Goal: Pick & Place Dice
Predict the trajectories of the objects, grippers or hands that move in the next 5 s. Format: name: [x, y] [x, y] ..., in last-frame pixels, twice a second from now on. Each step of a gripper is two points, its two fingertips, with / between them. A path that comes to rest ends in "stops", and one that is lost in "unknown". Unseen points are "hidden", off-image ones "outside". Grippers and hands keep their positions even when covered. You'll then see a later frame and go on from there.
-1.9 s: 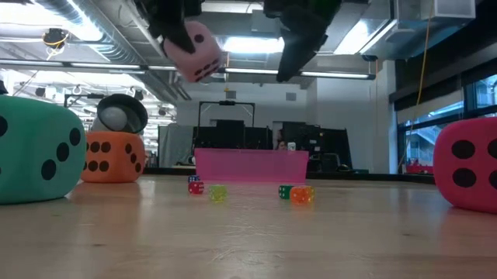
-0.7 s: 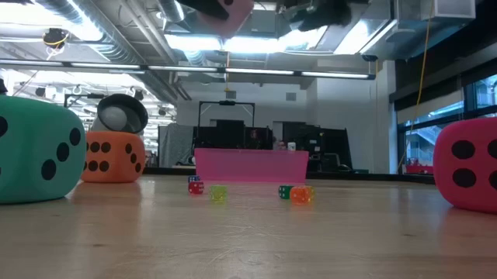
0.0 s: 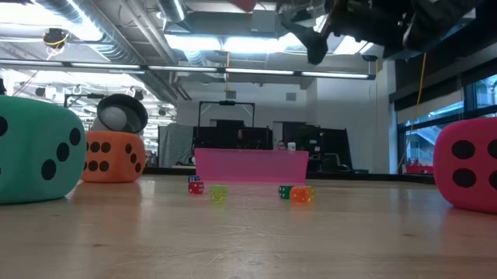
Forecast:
light pink foam die: [242, 0] [262, 0] [271, 0] [273, 2] [272, 8] [274, 0] [278, 0] stops
robot's left gripper: outside outside outside [272, 5]/[273, 12] [271, 9]/[271, 18] outside/[280, 1] outside/[284, 1] outside/[283, 4] outside/[282, 5] outside/[282, 9] outside/[280, 16]
robot's right gripper: outside/[280, 21] outside/[274, 21] outside/[276, 9] outside outside/[275, 7] outside/[273, 5] outside outside outside outside outside

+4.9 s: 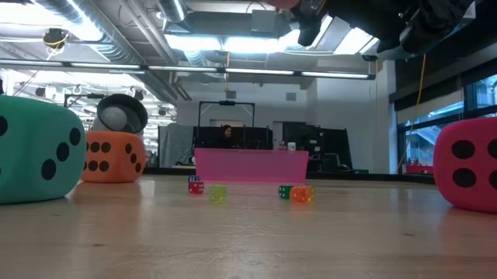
light pink foam die: [280, 0] [280, 0] [280, 0] [280, 0] [280, 0] [280, 0] [278, 4] [268, 24] [267, 47] [270, 62] [268, 89]
robot's left gripper: outside/[280, 15] outside/[280, 14] outside/[277, 0] outside outside outside outside outside outside [185, 8]/outside [188, 25]/[188, 12]
robot's right gripper: outside outside outside outside outside outside outside [264, 6]/[264, 33] [264, 30]/[270, 50] [267, 42]/[274, 60] [255, 76]/[265, 84]

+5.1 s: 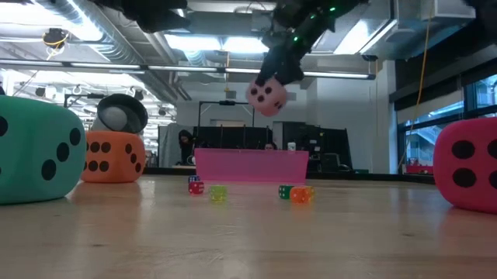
light pink foam die: [267, 95] [273, 118] [279, 141] [281, 153] [279, 158] [278, 161] stops
robot's left gripper: [190, 26]/[188, 11] [198, 41]/[193, 26] [200, 44]/[195, 30] [200, 44]/[195, 30] [200, 44]/[195, 29] [200, 45]/[195, 30] [200, 45]/[195, 30] [199, 47]/[195, 33] [198, 48]/[197, 36] [199, 45]/[200, 31] [200, 42]/[202, 25]
robot's right gripper: [256, 85]/[266, 93] [266, 128]/[274, 130] [270, 143]/[277, 144] [269, 150]/[276, 151] [267, 149]/[274, 150] [268, 150]/[275, 150] [262, 126]/[269, 128] [254, 80]/[260, 96] outside/[243, 11] outside outside

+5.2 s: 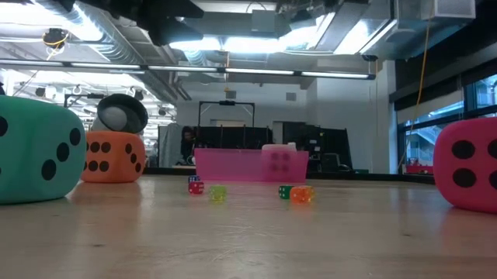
robot's left gripper: [201, 39]/[204, 21] [207, 57]/[211, 41] [210, 67]/[212, 47] stops
robot's right gripper: outside [343, 19]/[333, 54] [332, 24]/[317, 61] [341, 7]/[315, 53] outside/[318, 35] [387, 9]/[348, 51] [447, 12]/[387, 62] outside/[385, 40] outside/[396, 42] outside/[375, 23] outside/[375, 16]

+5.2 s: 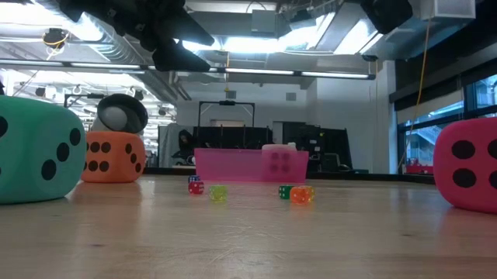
hot pink foam die: [485, 164] [485, 164] [485, 164] [492, 164] [495, 160] [495, 160] [495, 160] [493, 164] [492, 164] [492, 165] [460, 135]
robot's right gripper: outside/[380, 6] outside/[413, 59] outside/[437, 124] outside/[461, 135] outside/[458, 143] outside/[452, 140] outside/[466, 149] outside/[459, 172] outside/[455, 179] outside/[458, 178] outside/[421, 135]

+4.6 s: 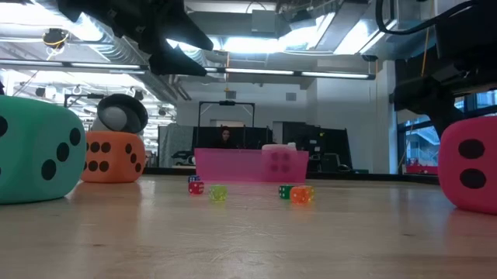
hot pink foam die: [492, 165] [453, 128] [378, 69] [303, 33] [265, 52] [243, 87] [253, 110] [269, 124] [277, 133] [283, 143] [285, 148]
robot's left gripper: [205, 75]/[213, 54] [205, 74]/[213, 54] [203, 52]/[207, 34] [179, 47]/[185, 36] [178, 50]/[183, 40] [179, 54]/[183, 45] [179, 55]/[181, 48] stops
robot's right gripper: outside/[456, 174] outside/[417, 128] [396, 48]/[352, 55] [304, 28]/[287, 40] [261, 56]/[259, 62] [238, 84]/[239, 86] [251, 118]/[250, 115] [267, 122]/[267, 120] [276, 135]/[275, 132] [278, 143]/[275, 141] [284, 151]/[281, 151]

